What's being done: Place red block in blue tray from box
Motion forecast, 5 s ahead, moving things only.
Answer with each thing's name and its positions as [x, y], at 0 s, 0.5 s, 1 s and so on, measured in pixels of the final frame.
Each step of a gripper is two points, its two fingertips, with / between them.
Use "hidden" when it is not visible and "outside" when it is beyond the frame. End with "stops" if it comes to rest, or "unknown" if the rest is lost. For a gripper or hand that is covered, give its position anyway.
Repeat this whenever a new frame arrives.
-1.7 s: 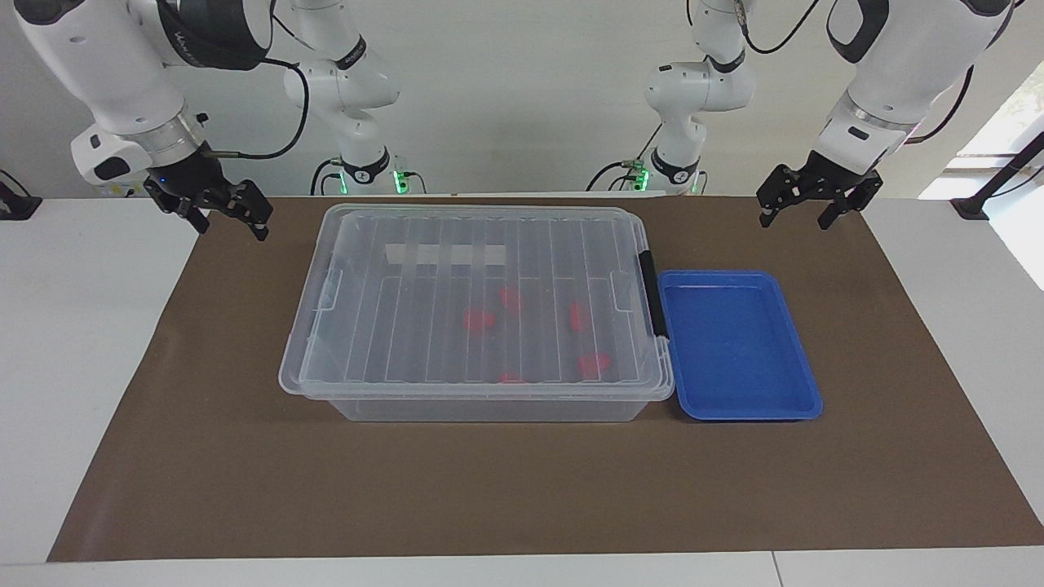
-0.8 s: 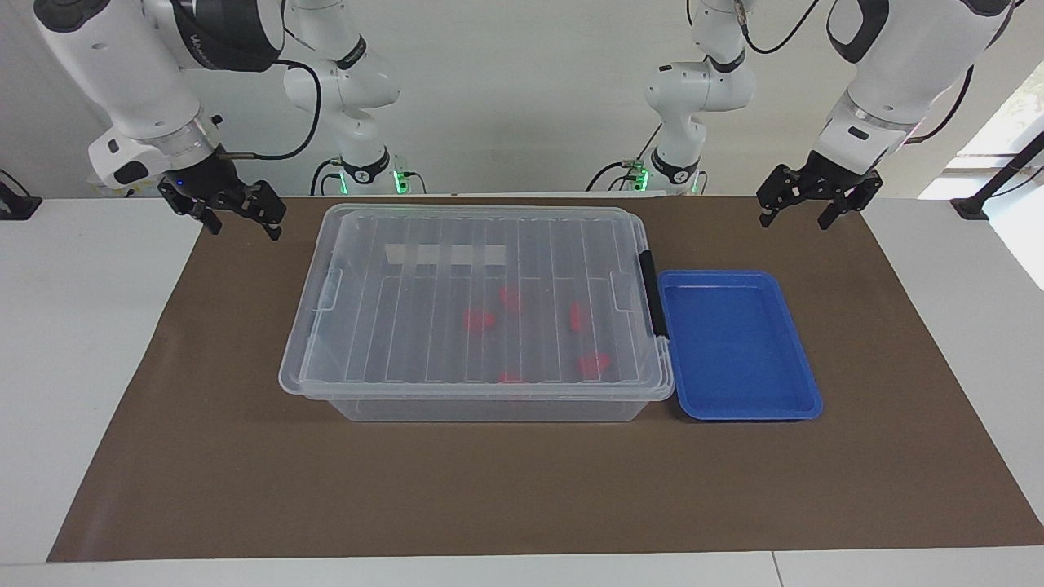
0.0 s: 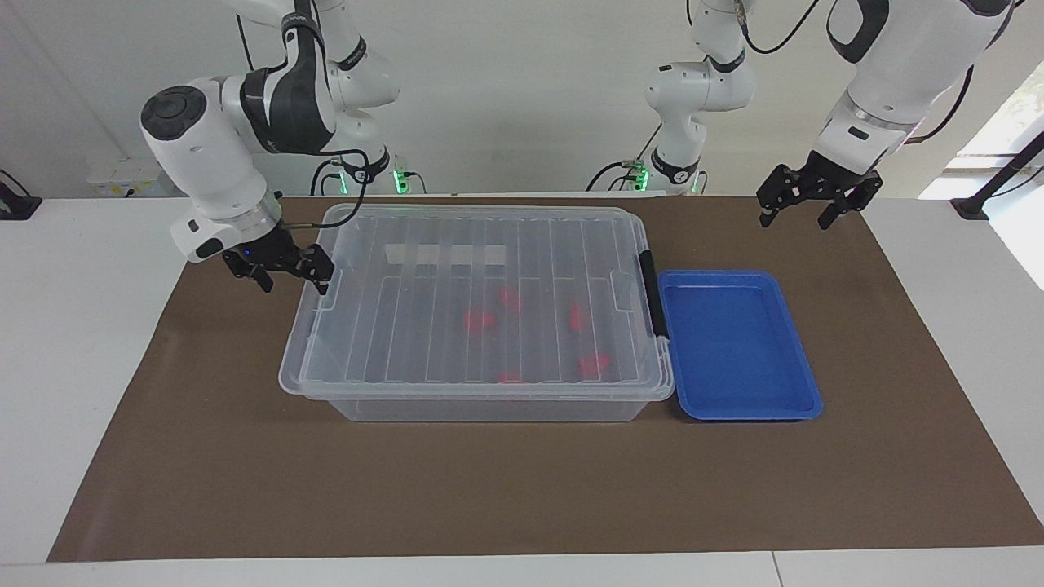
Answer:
clear plastic lid: [478, 297] [478, 297] [474, 297] [449, 296] [409, 294] [379, 293] [365, 293] [360, 293] stops
robot's left gripper: [769, 221]/[825, 221] [769, 221]/[825, 221] [769, 221]/[825, 221] [769, 221]/[824, 221] [767, 221]/[822, 221] [754, 223]/[809, 223] [681, 231]/[736, 233] [605, 242]/[656, 244] [572, 277]/[619, 278] [558, 303]/[601, 304] [554, 305]/[593, 305]
robot's right gripper: [270, 287]/[322, 289] [281, 293]/[331, 295] [270, 294]/[319, 295] [236, 293]/[286, 293] [201, 290]/[251, 288] [172, 286]/[223, 284] [164, 284]/[214, 282] [156, 282]/[207, 280] [154, 275]/[207, 273] [185, 251]/[241, 253] [192, 249]/[249, 251]

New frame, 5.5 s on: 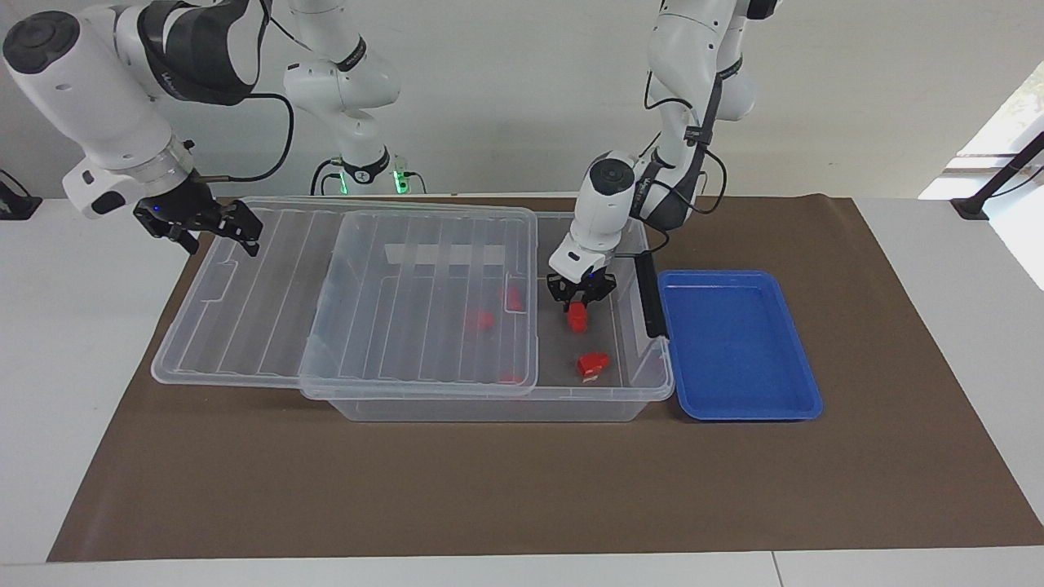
red block: [577, 316] [601, 287] [668, 258] [716, 300] [733, 347] [726, 362] stops
robot's left gripper: [567, 309]/[582, 309] [586, 280]/[602, 279] [650, 250]/[666, 248] [724, 288]/[740, 286] [721, 342]/[736, 341] [712, 350]/[743, 347] [730, 314]/[776, 310] [769, 257]/[821, 253] [768, 233]/[821, 229] stops
robot's right gripper: [196, 248]/[252, 250] [195, 247]/[251, 249] [199, 244]/[256, 246] [199, 244]/[256, 246] [199, 244]/[256, 246] [199, 244]/[256, 246] [199, 244]/[256, 246] [191, 247]/[248, 249] [160, 265]/[185, 265] [158, 282]/[158, 282] [186, 292]/[186, 292]

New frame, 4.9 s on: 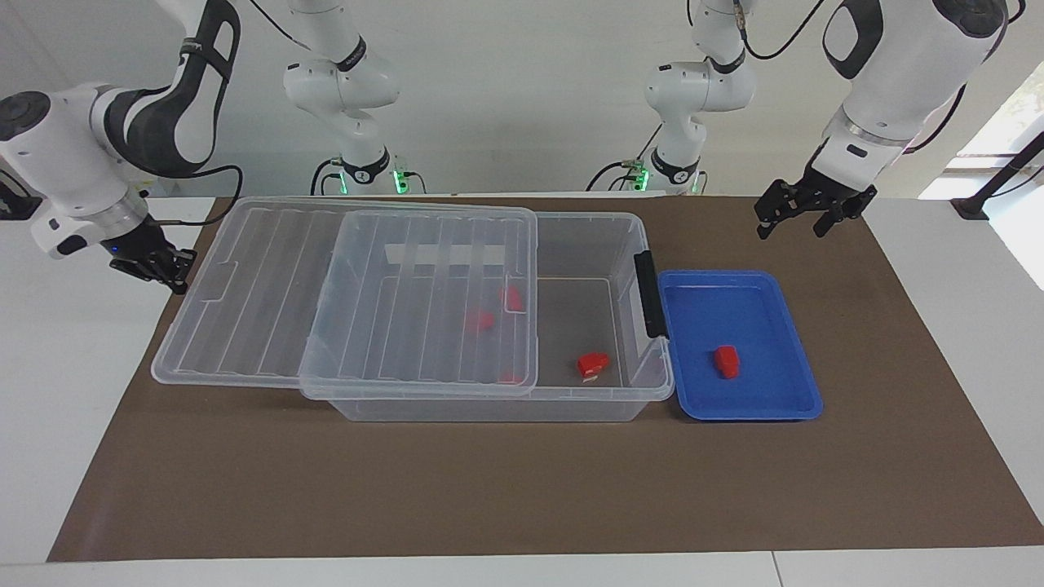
clear plastic lid: [356, 293] [372, 295] [416, 297] [444, 297] [460, 297] [464, 297] [474, 297] stops
robot's right gripper: [180, 289]/[180, 289] [204, 297]/[204, 297] [242, 304]/[243, 304] [269, 309]/[269, 309] [285, 310]/[285, 310] [286, 310]/[287, 310] [298, 309]/[298, 309] [300, 309]/[300, 309] [295, 294]/[296, 294] [258, 247]/[259, 247] [222, 226]/[261, 233]

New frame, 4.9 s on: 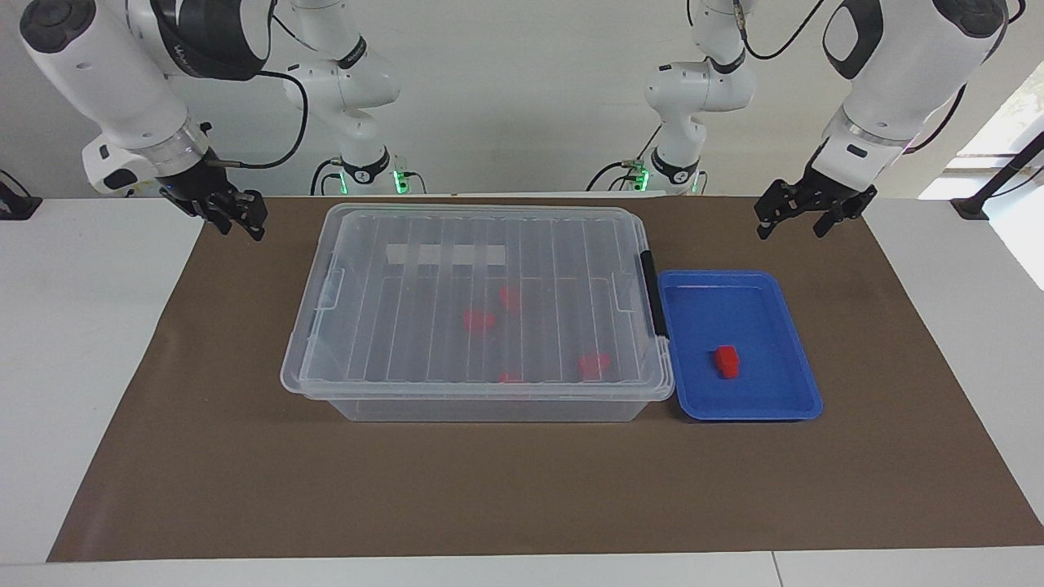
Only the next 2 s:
robot's left gripper: [767, 233]/[820, 229] [733, 218]/[789, 218] [747, 215]/[802, 214] [757, 216]/[812, 214] [757, 216]/[812, 214]
robot's right gripper: [228, 229]/[257, 234] [210, 224]/[263, 234] stops

